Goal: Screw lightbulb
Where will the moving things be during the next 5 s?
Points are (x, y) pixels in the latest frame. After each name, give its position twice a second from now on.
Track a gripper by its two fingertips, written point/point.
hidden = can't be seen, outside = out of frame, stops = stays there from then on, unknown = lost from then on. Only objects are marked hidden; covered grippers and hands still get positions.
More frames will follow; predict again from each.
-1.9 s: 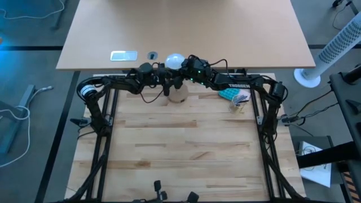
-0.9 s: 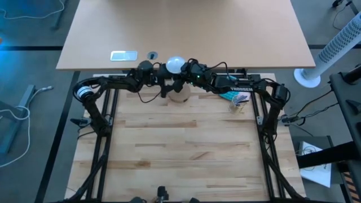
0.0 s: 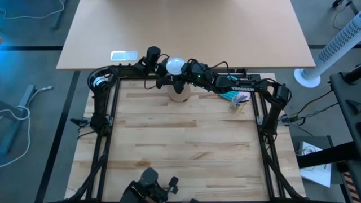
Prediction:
white lightbulb: (175, 67) (177, 66) (178, 64) (181, 61) (178, 61) stops
robot's left gripper: (183, 77)/(178, 85) (183, 79)/(180, 83) (183, 75)/(183, 79) (184, 70)/(186, 76) (183, 70)/(185, 78) (181, 69)/(183, 77) (180, 68)/(183, 76) (177, 69)/(181, 77) (177, 72)/(180, 81) (167, 73)/(171, 83) (161, 85)/(164, 96)
robot's right gripper: (170, 79)/(173, 74) (170, 78)/(173, 74) (173, 75)/(176, 71) (175, 73)/(178, 70) (175, 75)/(179, 71) (174, 77)/(181, 70) (177, 82)/(185, 72) (178, 81)/(186, 71) (178, 81)/(186, 72) (179, 83)/(187, 73) (175, 99)/(182, 86)

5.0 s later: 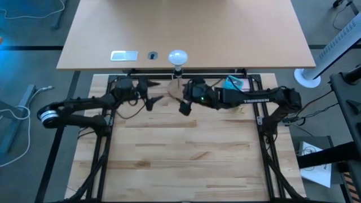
robot's left gripper: (161, 85)/(164, 96) (162, 105)/(160, 118) (161, 107)/(159, 121) (161, 105)/(159, 119) (161, 104)/(159, 119) (161, 104)/(159, 119) (158, 90)/(160, 104) (156, 88)/(159, 101) stops
robot's right gripper: (175, 99)/(182, 86) (169, 115)/(172, 100) (169, 113)/(171, 98) (170, 113)/(172, 100) (171, 110)/(173, 98) (171, 107)/(174, 95) (186, 87)/(190, 73) (203, 83)/(207, 70) (200, 87)/(200, 75) (208, 85)/(206, 73) (209, 84)/(207, 72)

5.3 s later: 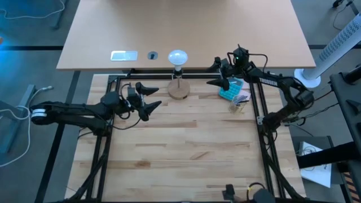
robot's left gripper: (159, 89)/(162, 101) (160, 89)/(162, 101) (165, 91)/(167, 102) (164, 88)/(168, 98) (162, 86)/(168, 95) (161, 85)/(167, 93) (161, 85)/(167, 93) (159, 83)/(165, 91) (156, 81)/(163, 87) (160, 81)/(167, 88) (167, 76)/(171, 84)
robot's right gripper: (206, 82)/(203, 72) (202, 78)/(199, 68) (204, 76)/(201, 66) (195, 71)/(193, 61) (183, 69)/(180, 60) (180, 73)/(176, 64) (176, 70)/(175, 63) (176, 69)/(174, 65) (174, 68)/(173, 64) stops

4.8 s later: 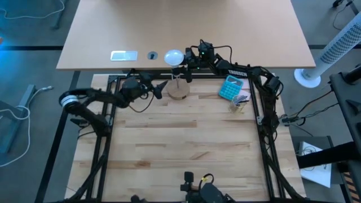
white lightbulb: (174, 59) (174, 59) (174, 59) (174, 59) (175, 57) (175, 53) (176, 53) (175, 60) (181, 73) (184, 79) (182, 72)
lamp stand with round wooden base: (177, 83) (177, 83) (177, 83) (177, 83) (177, 82) (177, 80) (177, 80) (178, 85) (184, 98) (188, 104) (184, 96)
robot's left gripper: (162, 74)/(169, 82) (169, 74)/(172, 82) (177, 73)/(178, 82) (179, 70)/(179, 79) (178, 71)/(179, 75) (176, 64)/(179, 68) (176, 65)/(179, 68) (177, 72)/(179, 76) (185, 86)/(186, 91) (190, 93)/(190, 98) (186, 87)/(187, 91)
robot's right gripper: (172, 70)/(173, 65) (172, 70)/(173, 66) (172, 70)/(173, 66) (172, 70)/(173, 66) (172, 69)/(173, 65) (172, 63)/(174, 59) (171, 66)/(174, 60) (174, 75)/(172, 64) (183, 87)/(175, 78) (189, 94)/(180, 87) (181, 87)/(177, 83)

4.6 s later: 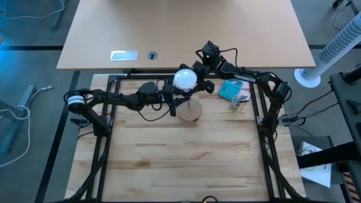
white lightbulb: (185, 80) (182, 71) (178, 61) (179, 61) (184, 70) (195, 79) (197, 79) (195, 77) (186, 65) (183, 59) (189, 67)
lamp stand with round wooden base: (188, 104) (183, 93) (178, 82) (178, 82) (185, 93) (193, 103) (198, 104) (198, 102) (191, 89) (185, 83) (189, 91)
robot's left gripper: (189, 93)/(190, 98) (183, 84)/(185, 88) (176, 70)/(180, 73) (179, 71)/(182, 75) (187, 82)/(188, 87) (195, 91)/(196, 96) (200, 92)/(200, 97) (199, 90)/(200, 95) (188, 75)/(191, 79) (183, 66)/(186, 70) (190, 77)/(192, 82)
robot's right gripper: (189, 93)/(180, 87) (178, 84)/(176, 80) (171, 69)/(171, 64) (174, 73)/(174, 65) (188, 85)/(180, 74) (200, 90)/(189, 83) (200, 89)/(190, 83) (197, 88)/(190, 83) (183, 75)/(181, 69) (176, 64)/(177, 58) (187, 78)/(183, 68)

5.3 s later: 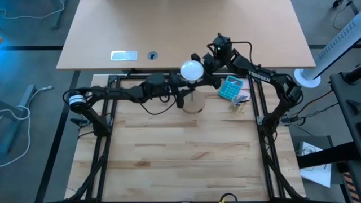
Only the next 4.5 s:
white lightbulb: (192, 72) (189, 68) (186, 64) (180, 56) (182, 61) (174, 65) (173, 78) (176, 83) stops
lamp stand with round wooden base: (192, 96) (191, 93) (190, 91) (185, 82) (183, 90) (177, 92) (178, 101) stops
robot's left gripper: (193, 84)/(195, 89) (195, 87)/(196, 92) (189, 77)/(192, 81) (184, 70)/(187, 74) (182, 76)/(185, 80) (177, 80)/(179, 84) (178, 91)/(180, 95) (178, 92)/(181, 100) (178, 94)/(180, 100) (177, 96)/(179, 101)
robot's right gripper: (195, 85)/(187, 76) (194, 84)/(187, 77) (185, 73)/(183, 68) (179, 65)/(180, 59) (192, 75)/(194, 64) (197, 85)/(198, 76) (193, 87)/(195, 78) (187, 94)/(189, 84) (174, 90)/(177, 80) (173, 91)/(176, 81)

